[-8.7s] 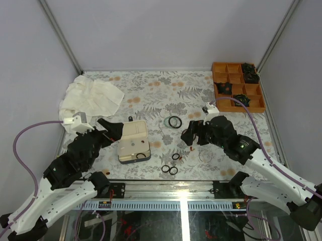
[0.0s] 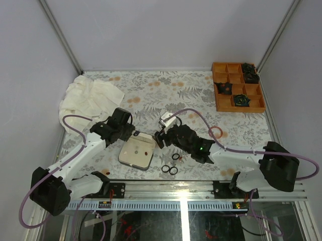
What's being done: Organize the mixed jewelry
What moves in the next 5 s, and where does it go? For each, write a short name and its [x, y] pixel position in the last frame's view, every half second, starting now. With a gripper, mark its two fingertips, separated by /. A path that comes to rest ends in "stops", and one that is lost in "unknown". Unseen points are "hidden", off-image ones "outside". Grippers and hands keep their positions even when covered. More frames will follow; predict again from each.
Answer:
robot's right gripper: [153, 136]/[162, 127] [157, 127]/[165, 123] [158, 136]/[164, 134] [161, 132]/[162, 132] [167, 134]/[167, 134] [165, 123]/[167, 122] [163, 137]/[169, 134] [161, 137]/[165, 134] [163, 134]/[163, 134] [165, 133]/[165, 133] [161, 134]/[169, 129]

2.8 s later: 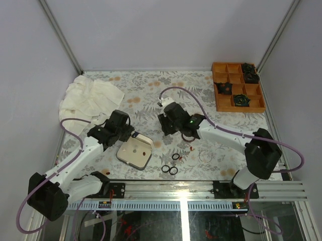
cream-lined jewelry case: [135, 151] [135, 151] [135, 151] [135, 151] [135, 151] [135, 151] [135, 151] [135, 151] [136, 150] [139, 145] [139, 145]
robot's right gripper: [163, 129]/[169, 126] [162, 139]/[167, 136] [161, 135]/[164, 133] [164, 134]/[164, 134] [165, 130]/[165, 130] [160, 135]/[167, 131] [158, 128]/[164, 125] [158, 123]/[162, 121] [160, 122]/[160, 122] [164, 123]/[164, 123] [164, 125]/[167, 123]

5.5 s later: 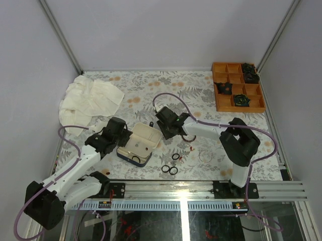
thin silver chain necklace: hidden hidden hidden hidden hidden [171, 132] [176, 123] [185, 117] stops
robot's left gripper: [128, 136]/[130, 132] [127, 137]/[130, 130] [126, 138]/[129, 131] [126, 138]/[129, 131] [125, 139]/[128, 133] [124, 144]/[126, 139] [126, 148]/[128, 143] [135, 145]/[137, 141] [139, 144]/[140, 140] [129, 147]/[130, 142] [126, 146]/[128, 141]
robot's right gripper: [167, 135]/[171, 132] [163, 135]/[168, 132] [164, 133]/[164, 133] [173, 135]/[173, 135] [174, 128]/[174, 128] [170, 118]/[170, 118] [172, 105]/[172, 105] [182, 98]/[182, 98] stops

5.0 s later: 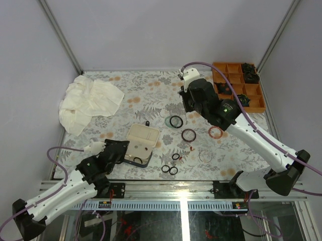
cream-lined jewelry case: [141, 145] [140, 146] [140, 146] [139, 146] [139, 146] [139, 146] [139, 146] [144, 142] [150, 136] [157, 131] [166, 130]
robot's left gripper: [126, 146]/[127, 141] [122, 151]/[123, 146] [121, 154]/[123, 149] [122, 159]/[124, 154] [123, 160]/[126, 156] [123, 162]/[126, 158] [122, 164]/[126, 159] [124, 164]/[126, 161] [129, 155]/[132, 152] [139, 144]/[142, 142] [148, 144]/[151, 141]
robot's right gripper: [184, 99]/[184, 99] [183, 100]/[183, 100] [183, 100]/[183, 100] [183, 101]/[183, 101] [184, 102]/[184, 102] [184, 102]/[184, 102] [184, 103]/[184, 103] [184, 103]/[184, 103] [186, 100]/[186, 100] [189, 98]/[189, 98] [192, 97]/[192, 97]

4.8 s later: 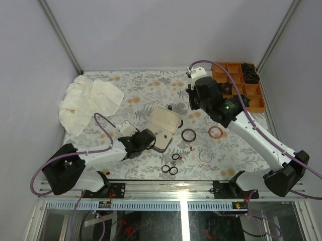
cream-lined jewelry case: [162, 129] [174, 131] [174, 134] stops
thin silver chain necklace: [189, 114] [193, 111] [193, 111] [192, 111] [191, 114] [188, 121] [186, 125] [184, 127] stops
robot's left gripper: [144, 143]/[146, 141] [157, 146]/[159, 143] [153, 154]/[158, 147] [147, 155]/[153, 147] [144, 146]/[154, 138] [150, 131]/[161, 130] [158, 123]/[167, 126] [164, 120]/[171, 123] [170, 120]/[177, 125] [176, 118]/[180, 120] [178, 118]/[182, 120]
robot's right gripper: [191, 98]/[191, 98] [194, 96]/[194, 96] [195, 97]/[195, 97] [195, 98]/[195, 98] [191, 97]/[191, 97] [189, 104]/[189, 104] [188, 113]/[188, 113] [186, 115]/[186, 115] stops

